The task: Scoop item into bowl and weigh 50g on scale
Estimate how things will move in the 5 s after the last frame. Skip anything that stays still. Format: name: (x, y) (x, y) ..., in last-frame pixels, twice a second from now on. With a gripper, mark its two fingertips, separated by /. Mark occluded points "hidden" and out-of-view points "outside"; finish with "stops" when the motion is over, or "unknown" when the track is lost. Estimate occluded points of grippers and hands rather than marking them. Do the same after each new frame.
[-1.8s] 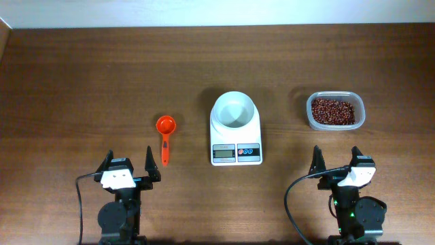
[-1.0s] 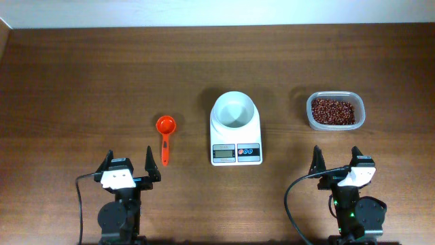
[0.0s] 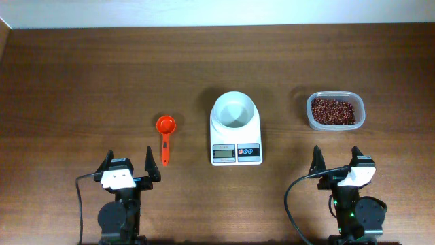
robot's left gripper: (113, 151)/(149, 147) (113, 151)/(149, 147) (113, 151)/(149, 147) (113, 151)/(149, 147) (113, 151)/(149, 147) (111, 112)/(155, 125) (164, 108)/(172, 108) (172, 121)/(172, 121) (171, 113)/(171, 113) (169, 114)/(169, 114) (159, 131)/(175, 129)

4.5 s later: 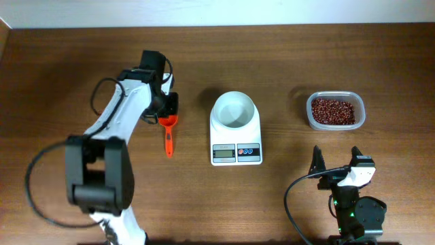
orange measuring scoop: (168, 127) (168, 127) (169, 128) (169, 128) (169, 128) (169, 128) (170, 110) (180, 103) (193, 106) (200, 107) (201, 105)
robot's left gripper: (169, 114)/(169, 114) (159, 131)/(175, 129) (162, 134)/(177, 132) (164, 132)/(172, 131) (158, 133)/(177, 131) (165, 131)/(171, 131) (162, 114)/(166, 113) (187, 109)/(189, 106) (196, 113)/(197, 109) (204, 113)/(204, 109) (204, 110)/(205, 106)
robot's right gripper: (317, 147)/(352, 148) (317, 147)/(352, 148) (317, 147)/(352, 148) (317, 147)/(352, 148) (317, 147)/(352, 148) (317, 147)/(352, 148) (317, 147)/(352, 148) (317, 147)/(352, 148) (317, 147)/(352, 148) (313, 146)/(346, 145) (301, 107)/(323, 109)

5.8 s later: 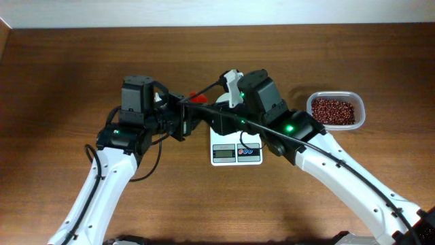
orange measuring scoop: (203, 105) (203, 105) (219, 97) (310, 87) (346, 105) stops
robot's left gripper: (207, 111)/(208, 107) (208, 111)/(208, 106) (201, 122)/(207, 90) (185, 95)/(210, 89) (181, 98)/(208, 96) (181, 99)/(208, 96) (177, 100)/(204, 97) (176, 100)/(204, 96) (187, 102)/(187, 102) (239, 136)/(239, 136) (249, 147)/(249, 147)
robot's right gripper: (204, 113)/(214, 111) (210, 109)/(211, 109) (222, 101)/(222, 101) (350, 96)/(350, 96) (346, 105)/(346, 105) (331, 105)/(354, 108) (336, 104)/(348, 105) (337, 105)/(345, 106) (342, 105)/(342, 105) stops

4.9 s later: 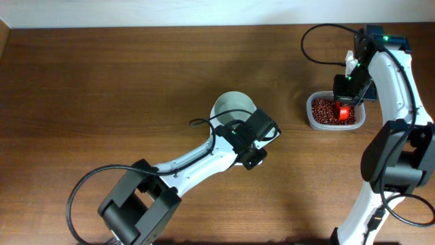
robot's left gripper: (252, 150)/(252, 150) (240, 150)/(240, 150) stops
robot's right gripper: (342, 104)/(342, 104) (342, 104)/(342, 104) (342, 104)/(343, 104) (339, 103)/(347, 104) (326, 102)/(360, 106) stops

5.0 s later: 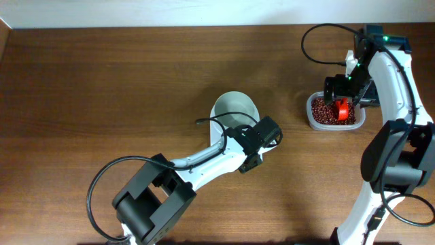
robot's left gripper: (241, 152)/(241, 152) (241, 147)/(241, 147) (217, 109)/(217, 109) (107, 32)/(107, 32) (145, 63)/(145, 63) (194, 144)/(203, 147) (187, 137)/(218, 147) (196, 142)/(231, 151) stops

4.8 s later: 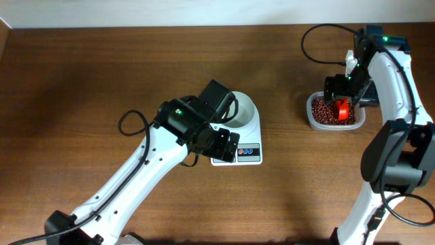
orange measuring scoop: (343, 107) (343, 107) (344, 107) (345, 107) (347, 109) (353, 105) (350, 102) (311, 101) (271, 101) (255, 97) (248, 95)
robot's right gripper: (327, 102)/(359, 105) (336, 104)/(349, 105) (342, 105)/(343, 105) (339, 107)/(339, 107) (346, 109)/(346, 109) (365, 106)/(365, 106) (364, 102)/(364, 102) (338, 96)/(338, 96) (276, 100)/(276, 100) (260, 98)/(260, 98) (253, 92)/(253, 92)

